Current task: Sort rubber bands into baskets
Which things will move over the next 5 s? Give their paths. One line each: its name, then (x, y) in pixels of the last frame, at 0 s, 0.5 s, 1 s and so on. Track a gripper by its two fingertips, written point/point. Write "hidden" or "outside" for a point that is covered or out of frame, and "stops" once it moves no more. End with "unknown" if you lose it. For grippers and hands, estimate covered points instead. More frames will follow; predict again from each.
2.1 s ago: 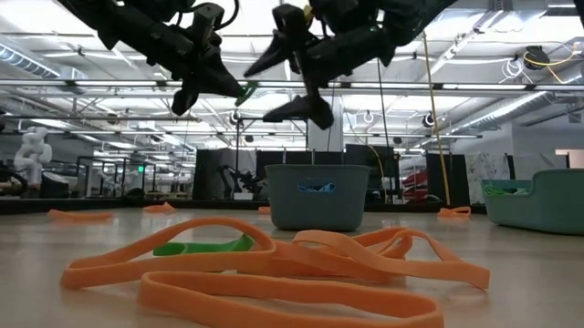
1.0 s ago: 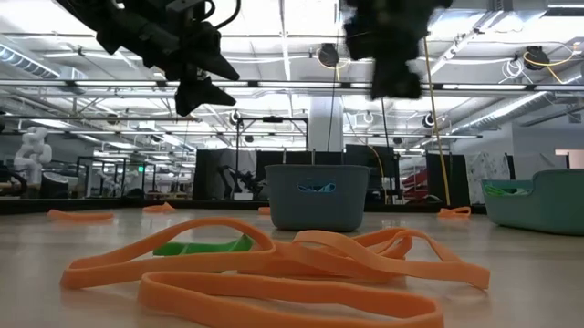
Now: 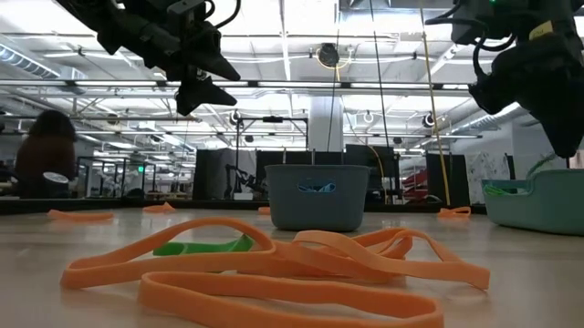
robot's left gripper: (236, 103)/(239, 79) (236, 103)/(239, 79) (228, 83)/(222, 50) (72, 101)/(64, 47) outside outside outside outside outside outside outside
robot's right gripper: (569, 157)/(571, 158) outside (477, 84)/(487, 109) (404, 41)/(399, 67) (399, 47)/(391, 70) (375, 56)/(375, 85) (387, 70)/(389, 103) (388, 66)/(389, 100) (389, 64)/(389, 98) (400, 57)/(399, 93) (405, 55)/(404, 92)

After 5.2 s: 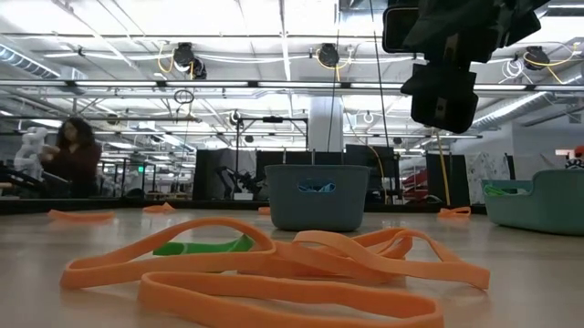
green rubber band: hidden hidden hidden hidden hidden hidden (233, 7) (277, 29) (310, 1) (305, 7) hidden
robot's left gripper: outside outside outside outside outside outside outside (254, 20)/(254, 20) outside outside (284, 5)/(284, 5)
robot's right gripper: (405, 55)/(404, 92) (406, 54)/(405, 92) (405, 52)/(404, 90) (387, 20)/(385, 61) (381, 20)/(379, 61) outside/(364, 35) outside/(326, 24) outside/(312, 27) outside/(312, 31) outside/(311, 27) outside/(309, 19)

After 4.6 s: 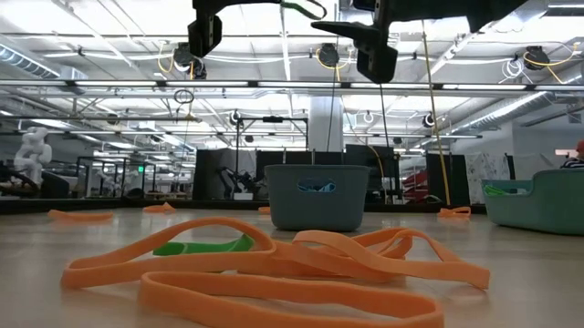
green rubber band: (304, 8) hidden hidden hidden (545, 126) hidden hidden hidden hidden hidden hidden
robot's left gripper: outside (285, 11)/(285, 11) (285, 16)/(287, 9) (254, 45)/(259, 0) (219, 68)/(222, 24) (238, 44)/outside (236, 32)/outside outside outside (219, 145)/(243, 90) (185, 226)/(213, 211)
robot's right gripper: outside/(311, 27) outside/(309, 15) outside outside (541, 91)/(541, 91) (569, 147)/(569, 147) (568, 163)/(571, 162) (567, 165)/(578, 162) (582, 155)/outside (492, 1)/(481, 38) (560, 19)/(532, 65)

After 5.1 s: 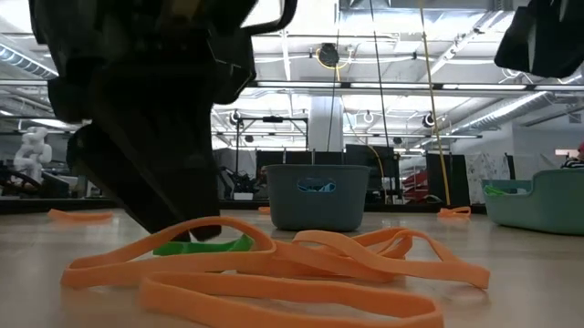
green rubber band: (204, 251) (204, 251) (217, 166) hidden (339, 16) (349, 20) (431, 53) (518, 144) (508, 189) stops
orange rubber band: (169, 253) (169, 253) (162, 261) stops
robot's left gripper: (184, 252)/(213, 241) (164, 277)/(166, 277) (233, 140)/(234, 139) outside (325, 11)/(325, 11) (340, 7)/(340, 7) (333, 22)/outside (326, 36)/outside (326, 38)/outside (285, 79)/(301, 48) (289, 125)/(288, 116)
robot's right gripper: (568, 31)/(539, 76) (567, 33)/(539, 78) (565, 30)/(536, 76) outside/(390, 4) outside/(351, 25) outside/(348, 24) (409, 55)/(409, 55) (505, 135)/(505, 135) (524, 159)/(525, 160) (526, 157)/(532, 159) (392, 28)/(406, 59)

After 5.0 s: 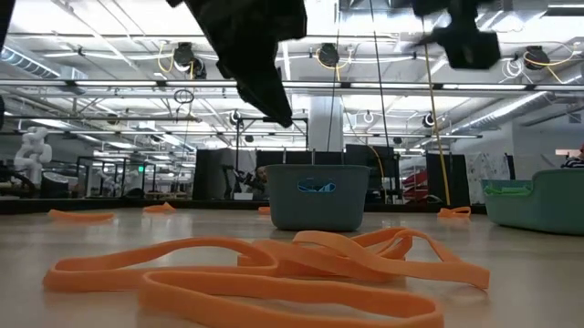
orange rubber band: hidden hidden hidden hidden hidden hidden (47, 169) (232, 54) (288, 28) (294, 29) (297, 34)
robot's left gripper: (289, 125)/(288, 116) (222, 104)/(223, 97) (79, 159)/(81, 158) outside outside outside (43, 171)/(42, 170) (264, 56)/(265, 55) (293, 39)/(294, 38) (299, 37)/(299, 36) (292, 55)/(296, 33)
robot's right gripper: (392, 28)/(406, 59) outside/(388, 19) outside/(381, 13) outside/(376, 26) (358, 12)/(358, 44) (353, 6)/(352, 39) (353, 7)/(352, 39) outside/(305, 34) outside/(301, 50) (296, 0)/(300, 40) (301, 24)/(301, 25)

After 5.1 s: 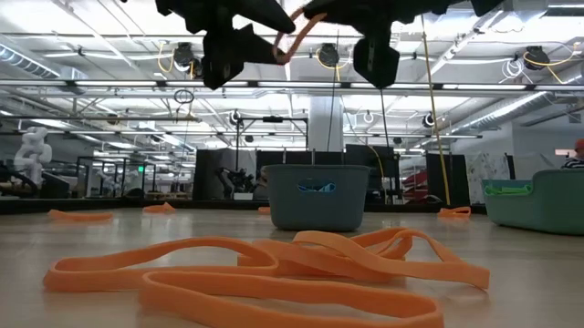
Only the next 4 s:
orange rubber band: (297, 35) (554, 66) hidden hidden hidden hidden hidden hidden hidden
orange rubber band: (268, 210) (268, 210) (268, 210) (268, 210) (268, 210) (268, 210) (268, 210) (268, 210) (266, 182)
robot's left gripper: (288, 62)/(293, 32) (260, 86)/(261, 39) (273, 108)/(280, 75) (278, 116)/(286, 89) (270, 126)/(282, 112) (245, 184)/(259, 177) (253, 206)/(267, 204) (260, 213)/(265, 213) (272, 174)/(272, 174)
robot's right gripper: (305, 19)/(305, 20) (566, 31)/(565, 31) outside outside outside outside outside outside outside/(570, 44)

